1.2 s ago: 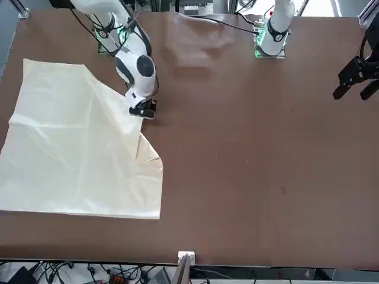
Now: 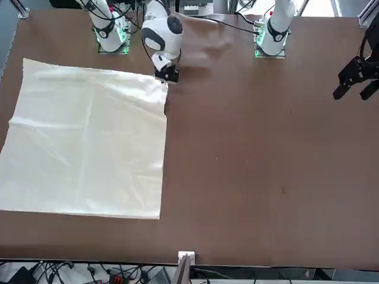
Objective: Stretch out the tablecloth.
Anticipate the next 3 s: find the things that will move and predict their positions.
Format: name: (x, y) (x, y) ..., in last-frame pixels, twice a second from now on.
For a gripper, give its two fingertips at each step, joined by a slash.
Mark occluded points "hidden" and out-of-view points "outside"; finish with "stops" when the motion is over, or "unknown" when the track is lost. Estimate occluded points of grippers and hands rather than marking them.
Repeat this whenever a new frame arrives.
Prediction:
left gripper: (166, 83)/(168, 83) (167, 85)/(174, 86) (168, 86)/(180, 89) (166, 93)/(182, 97) (145, 117)/(164, 120) (109, 136)/(132, 135) (88, 143)/(113, 139)

